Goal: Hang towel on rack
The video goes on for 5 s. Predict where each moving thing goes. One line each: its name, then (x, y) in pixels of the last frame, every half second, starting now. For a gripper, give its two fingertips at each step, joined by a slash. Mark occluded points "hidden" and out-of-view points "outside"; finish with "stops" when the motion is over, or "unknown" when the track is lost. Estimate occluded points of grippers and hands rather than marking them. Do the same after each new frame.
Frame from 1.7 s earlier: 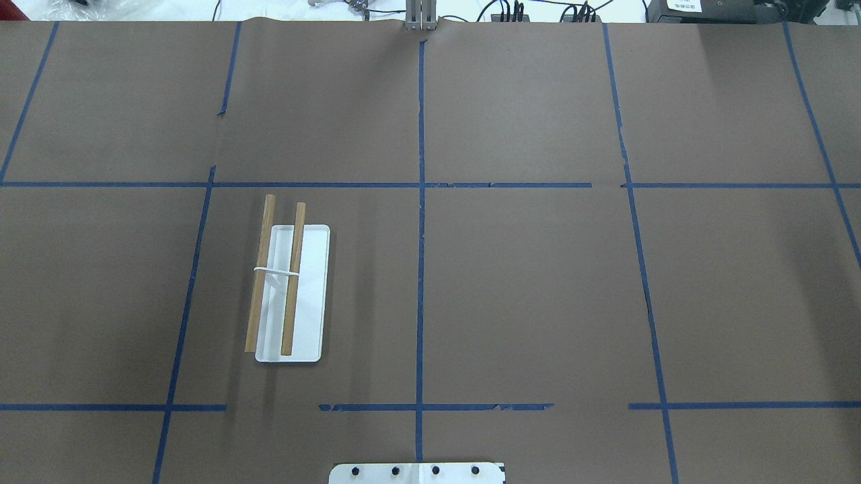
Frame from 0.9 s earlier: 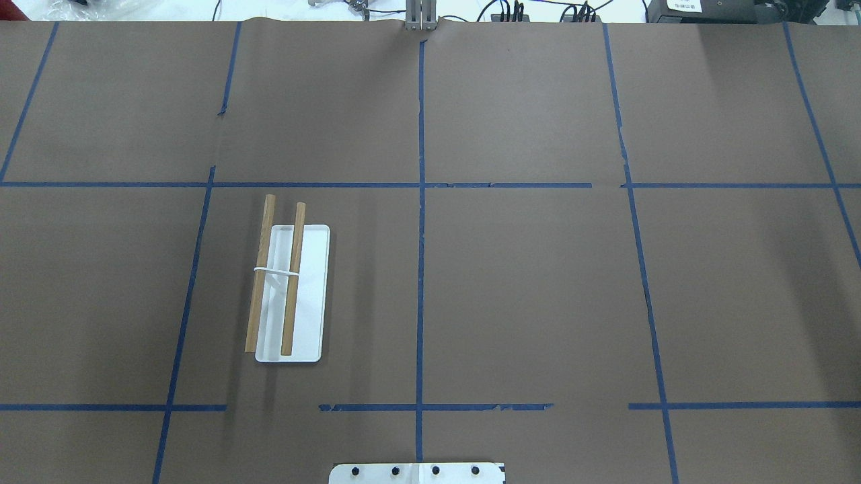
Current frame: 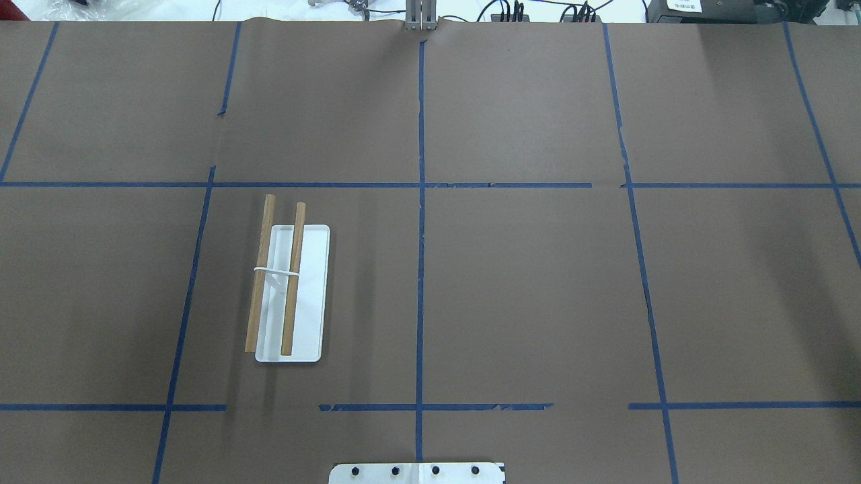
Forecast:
purple towel: hidden hidden hidden hidden hidden hidden hidden hidden hidden (792, 249) (686, 230)
robot's left gripper: outside outside outside outside outside outside outside outside outside outside/(4, 110) (112, 141)/(162, 114)
robot's right gripper: outside outside outside outside outside outside outside outside outside outside (702, 151)/(703, 151)

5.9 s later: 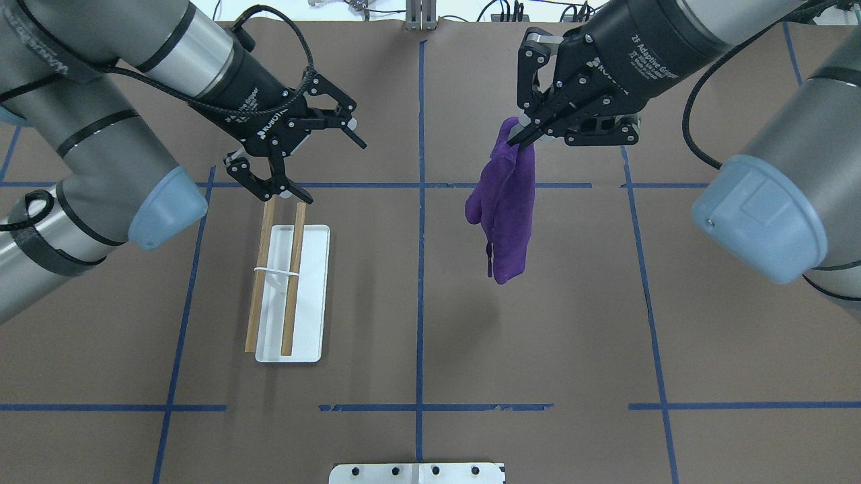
purple towel: (503, 199) (461, 177) (459, 187) (443, 187) (446, 188) (449, 181) (452, 172) (420, 204) (384, 229) (313, 225) (289, 238)
robot's left gripper: (310, 198)/(359, 148) (368, 200)/(414, 148) (392, 194)/(435, 142) (407, 190)/(443, 139) (419, 194)/(442, 163) (424, 192)/(439, 171) (429, 183)/(430, 181) (423, 181)/(424, 180) (377, 188)/(378, 186) (280, 189)/(281, 188) (239, 207)/(240, 206)
robot's right gripper: (512, 140)/(513, 141) (474, 115)/(475, 116) (457, 122)/(458, 123) (439, 122)/(440, 123) (437, 120)/(438, 120) (440, 112)/(441, 113) (453, 109)/(455, 110) (493, 124)/(543, 155) (543, 133)/(600, 168) (579, 146)/(633, 177) (583, 146)/(636, 176)

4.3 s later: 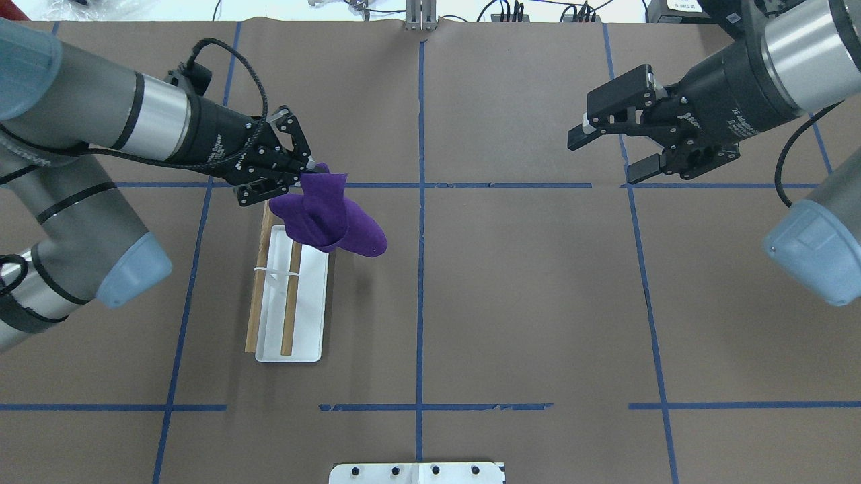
purple towel: (327, 216) (295, 235) (284, 239) (277, 240) stops
robot's left gripper: (321, 181)/(321, 180) (250, 202)/(251, 201) (222, 210)/(223, 209) (198, 207)/(200, 206) (183, 218)/(204, 197) (141, 216)/(180, 184) (43, 194)/(87, 184) outside outside outside outside
robot's right gripper: (571, 144)/(625, 175) (582, 147)/(635, 177) (587, 142)/(640, 173) (591, 141)/(644, 172) (591, 141)/(644, 172) (629, 132)/(680, 166) (744, 136)/(793, 160) outside outside outside outside

